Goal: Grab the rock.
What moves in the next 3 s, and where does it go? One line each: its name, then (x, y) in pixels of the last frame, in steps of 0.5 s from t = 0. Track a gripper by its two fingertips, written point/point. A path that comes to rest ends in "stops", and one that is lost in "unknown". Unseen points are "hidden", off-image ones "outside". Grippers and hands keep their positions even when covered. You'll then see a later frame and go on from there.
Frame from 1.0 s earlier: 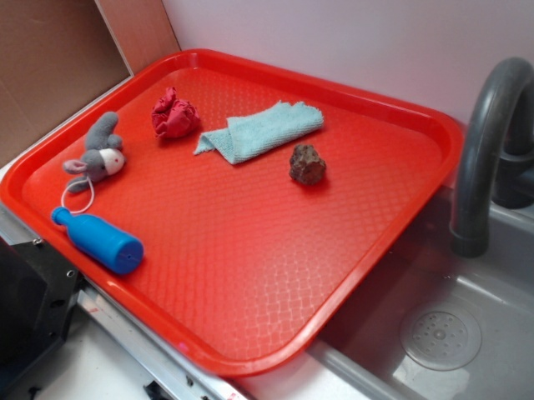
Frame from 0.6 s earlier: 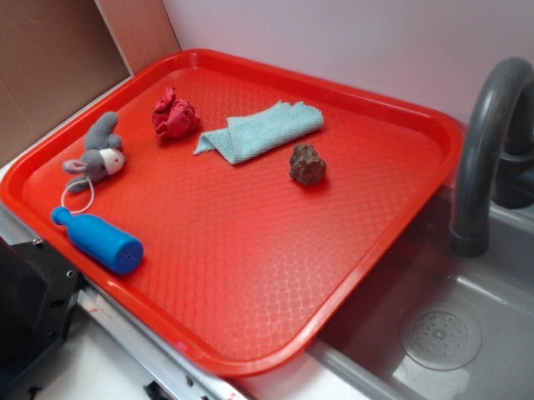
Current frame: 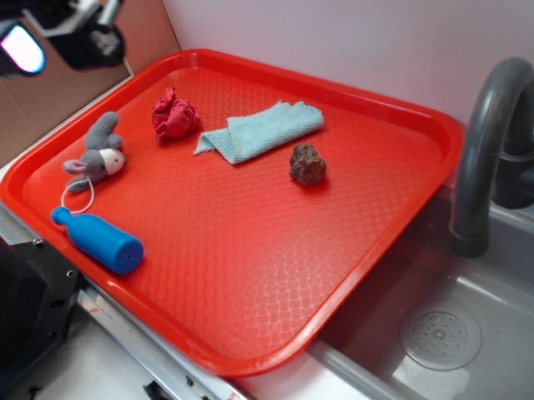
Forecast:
brown rock: (307, 164) (307, 164) (307, 164) (307, 164) (314, 164) (263, 124) (232, 99)
robot's right gripper: (36, 65)/(99, 55) (158, 103)/(225, 80) (252, 130)/(319, 111) (279, 163)/(346, 153) (293, 177)/(352, 171) (276, 165)/(326, 162) (180, 68)/(224, 67)

